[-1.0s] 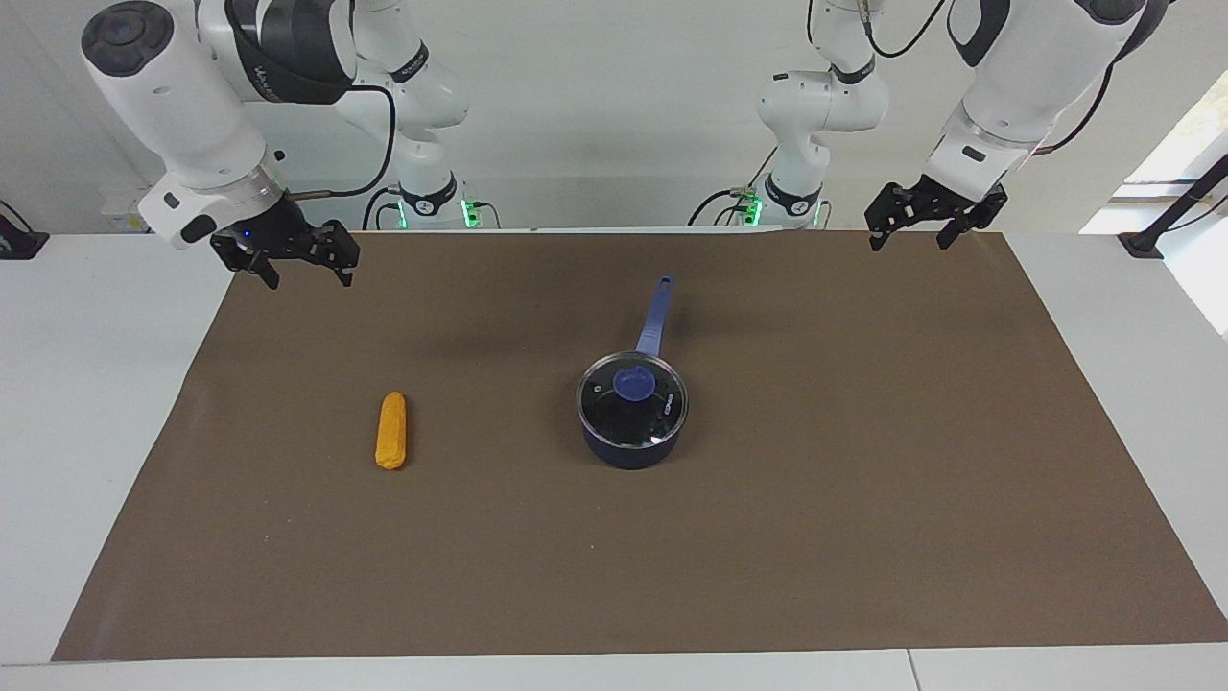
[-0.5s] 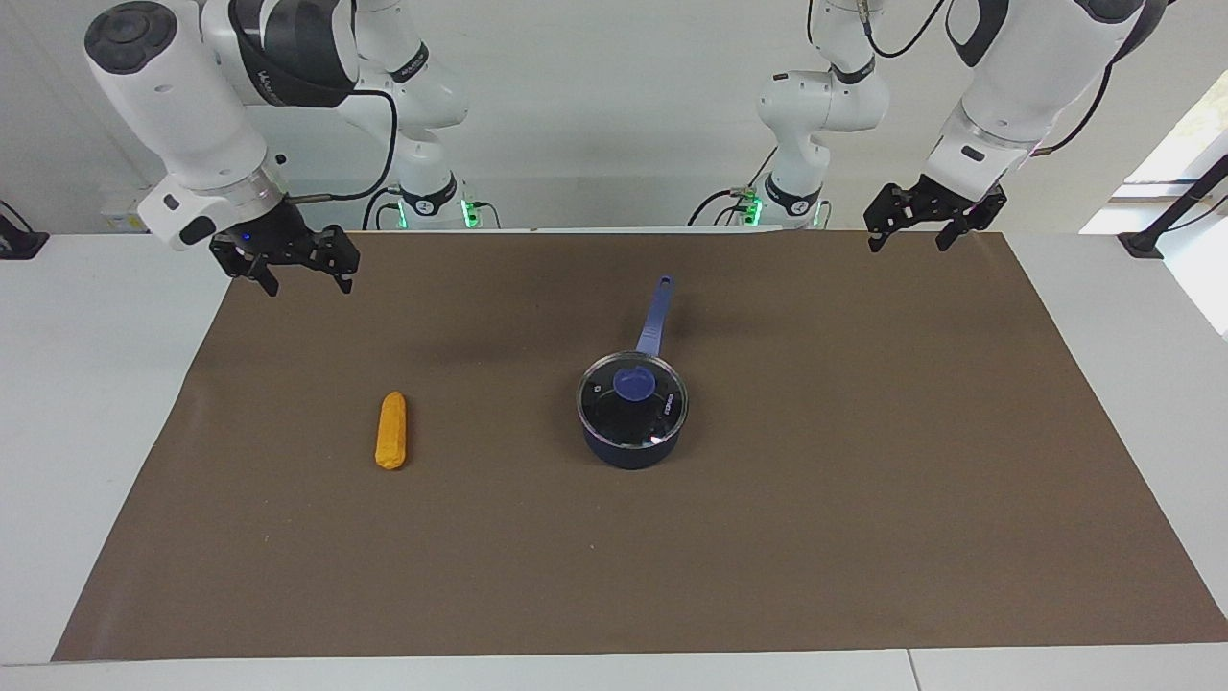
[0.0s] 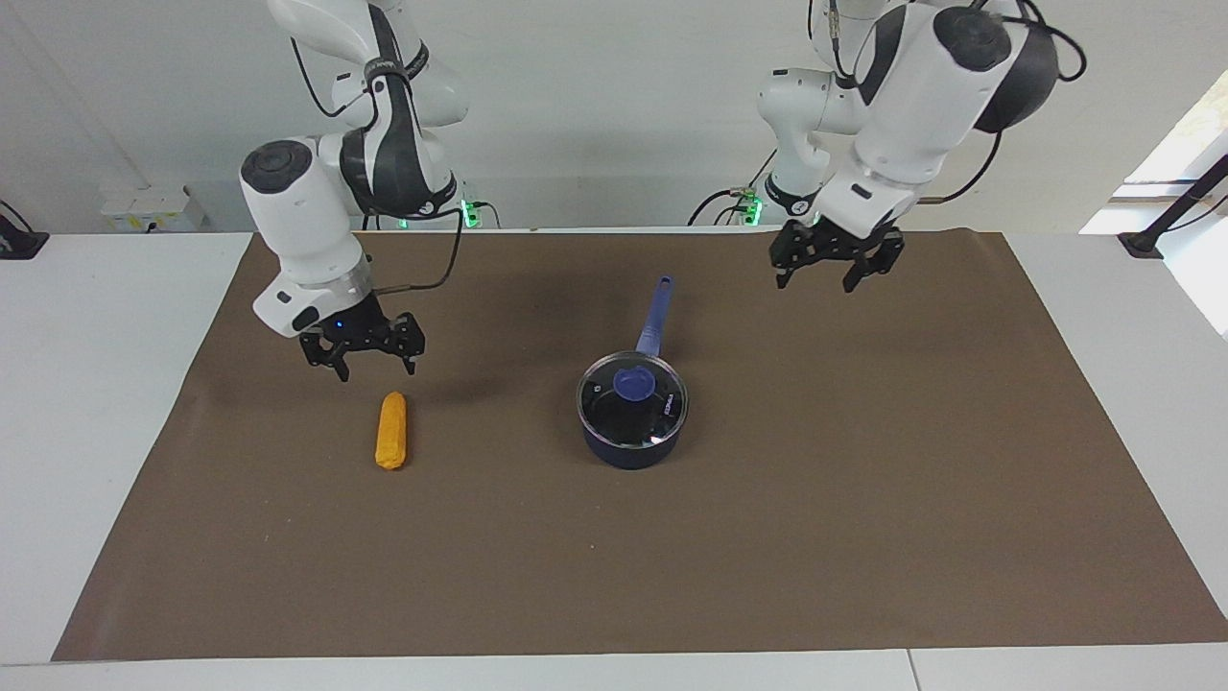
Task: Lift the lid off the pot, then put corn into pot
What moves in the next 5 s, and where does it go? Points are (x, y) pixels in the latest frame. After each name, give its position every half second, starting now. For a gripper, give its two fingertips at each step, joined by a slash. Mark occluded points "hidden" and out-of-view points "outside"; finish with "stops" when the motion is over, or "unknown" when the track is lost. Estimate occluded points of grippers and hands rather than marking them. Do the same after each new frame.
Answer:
yellow corn cob: (391, 430) (391, 430) (391, 433) (397, 434) (399, 429) (404, 426) (405, 426) (405, 426) (406, 426) (453, 417) (562, 395)
glass lid with blue knob: (631, 397) (631, 397) (631, 397) (631, 397) (631, 397) (631, 397) (631, 397) (632, 397) (634, 396) (702, 393) (858, 387)
robot's left gripper: (785, 284)/(847, 286) (638, 376)/(697, 374) (620, 389)/(678, 387) (612, 391)/(670, 390) (608, 390)/(665, 390) (609, 390)/(666, 390) (607, 390)/(663, 389) (610, 391)/(655, 390) (613, 392)/(652, 391) (642, 369)/(684, 366) (843, 365)/(885, 363)
robot's right gripper: (347, 377)/(408, 371) (361, 413)/(415, 409) (372, 423)/(417, 419) (391, 421)/(413, 419) (387, 413)/(411, 410) (395, 412)/(418, 409) (395, 412)/(418, 409) (395, 412)/(419, 409) (395, 412)/(419, 409) (404, 407)/(427, 403) (522, 375)/(547, 372)

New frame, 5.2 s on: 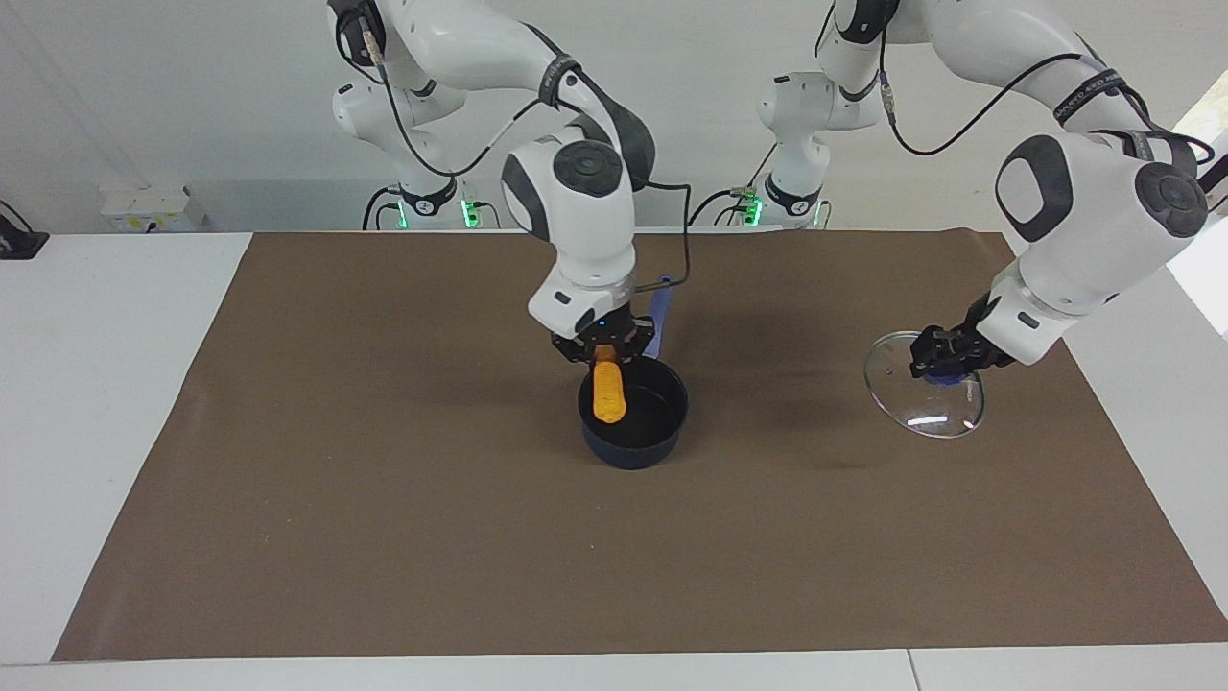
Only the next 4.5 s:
yellow corn cob: (608, 386) (635, 413) (624, 411) stops
glass lid with blue knob: (925, 384) (927, 409) (909, 411) stops
robot's left gripper: (920, 373)/(961, 373) (920, 400)/(957, 400) (904, 402)/(939, 402) (904, 408)/(949, 410) (919, 379)/(979, 386) (918, 315)/(979, 315) (904, 269)/(964, 269) (911, 267)/(974, 266) (905, 268)/(968, 267) (902, 269)/(964, 268)
robot's right gripper: (594, 374)/(618, 372) (622, 401)/(644, 400) (605, 399)/(646, 397) (450, 378)/(516, 381) (351, 280)/(421, 285) (303, 269)/(369, 272) (287, 276)/(355, 279) (279, 282)/(346, 285) (274, 280)/(341, 285) (268, 280)/(335, 285)

